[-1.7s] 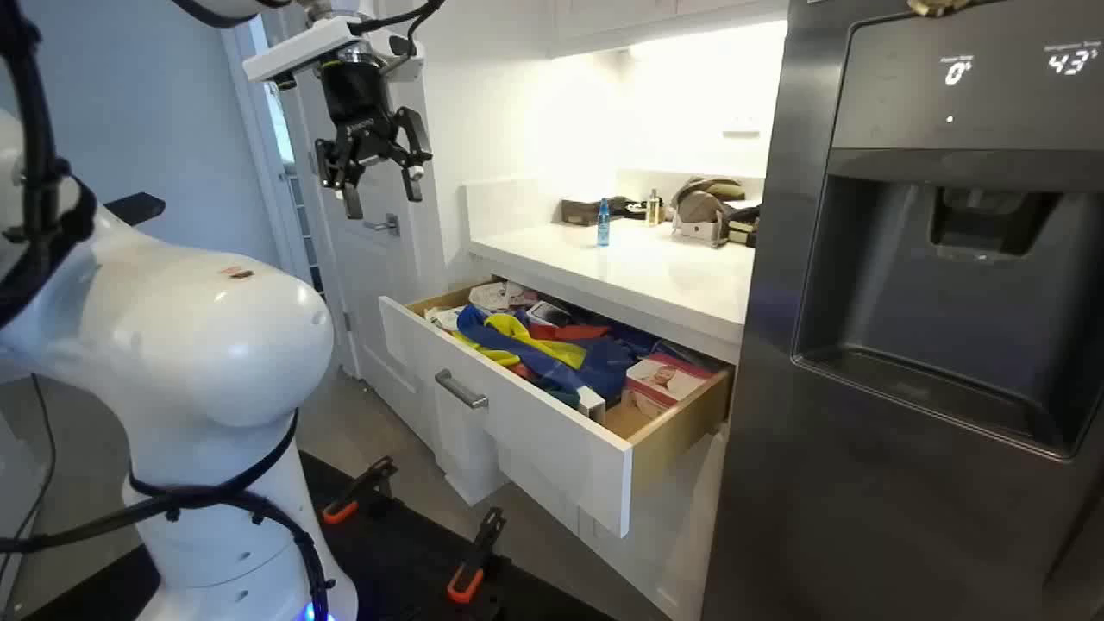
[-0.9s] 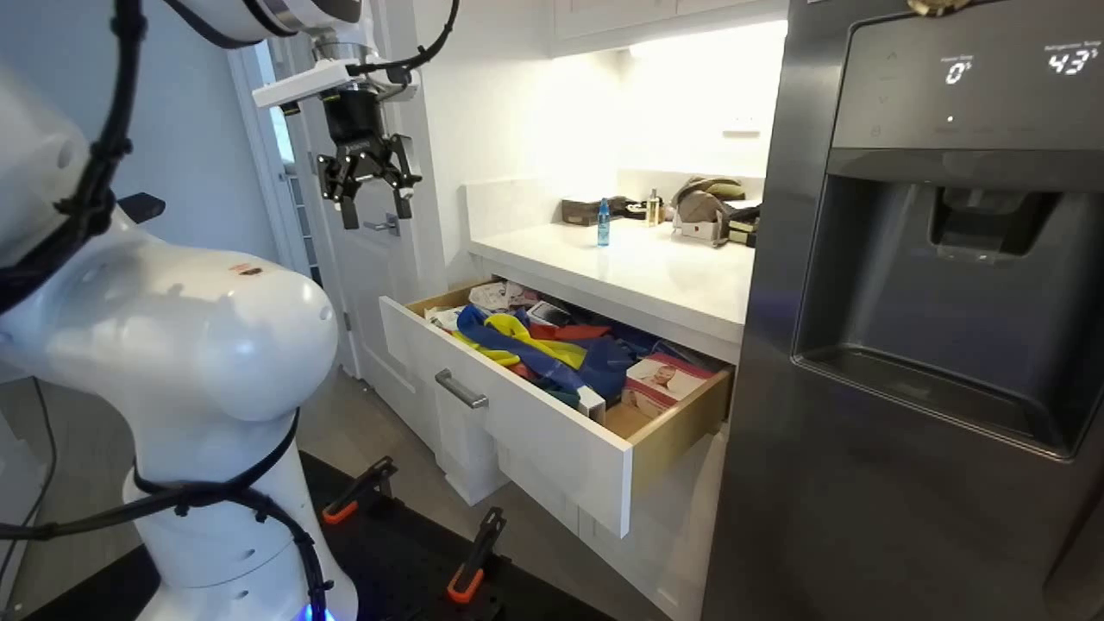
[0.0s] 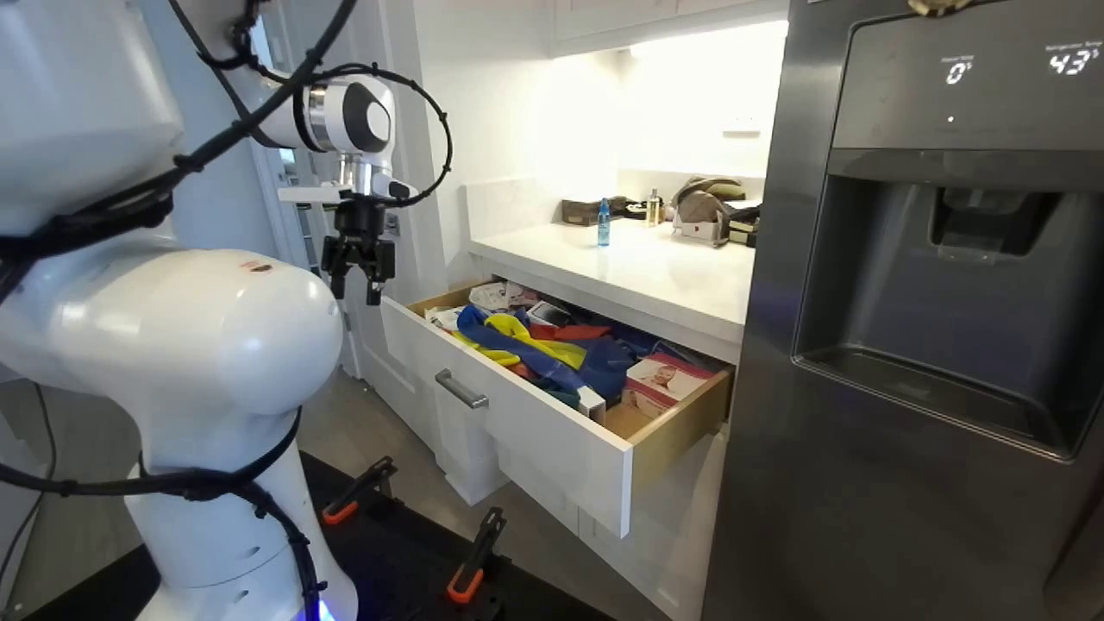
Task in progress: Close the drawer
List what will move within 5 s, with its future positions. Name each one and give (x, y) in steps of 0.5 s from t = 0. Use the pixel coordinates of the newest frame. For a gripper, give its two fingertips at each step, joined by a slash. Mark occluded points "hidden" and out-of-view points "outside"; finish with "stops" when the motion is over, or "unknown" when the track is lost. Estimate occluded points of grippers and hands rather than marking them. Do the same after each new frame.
white drawer with metal handle: (550, 376) (550, 376) (550, 376) (550, 376) (550, 376) (550, 376) (555, 374) (560, 373) (574, 367) (586, 363) (595, 358)
gripper: (374, 305)/(340, 299) (361, 338)/(332, 329) (372, 354)/(353, 347) (409, 350)/(393, 346) (421, 334)/(413, 336) (397, 335)/(397, 335) (419, 350)/(419, 350) (446, 357)/(446, 357) (475, 356)/(474, 356) (503, 347)/(502, 347) (524, 336)/(524, 336)

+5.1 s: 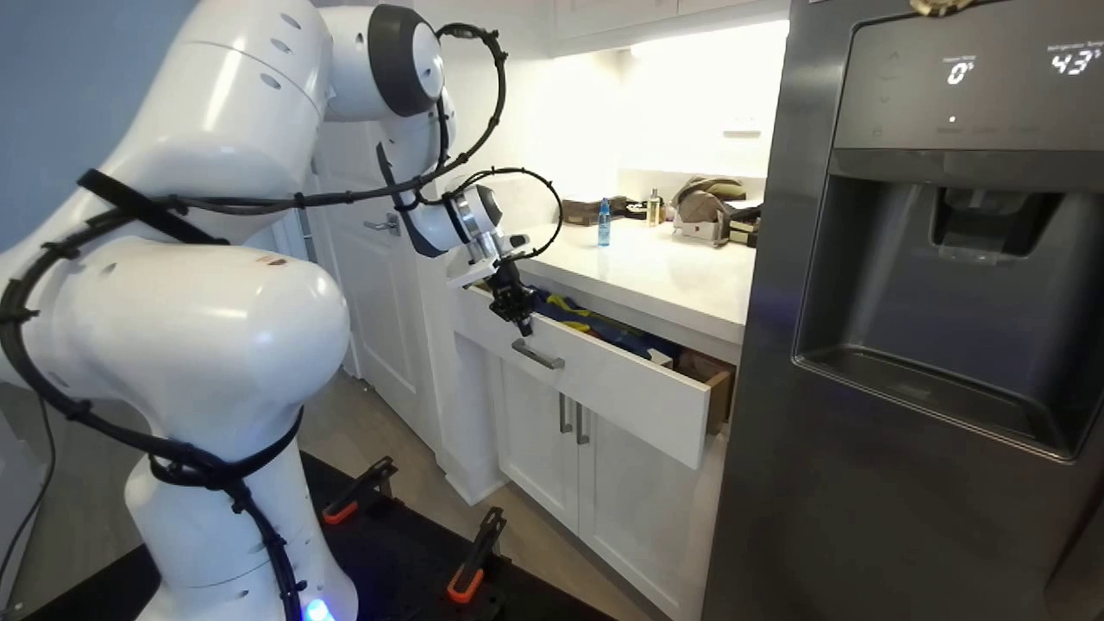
white drawer with metal handle: (597, 357) (600, 355) (603, 354) (606, 352) (611, 349) stops
gripper: (528, 335)/(528, 335) (544, 340)/(544, 340) (558, 347)/(557, 347) (567, 349)/(566, 349) (580, 343)/(580, 343) (586, 340)/(586, 340) (591, 340)/(591, 340) (621, 347)/(621, 347) (631, 339)/(631, 339) (580, 318)/(580, 318) (522, 291)/(516, 292)

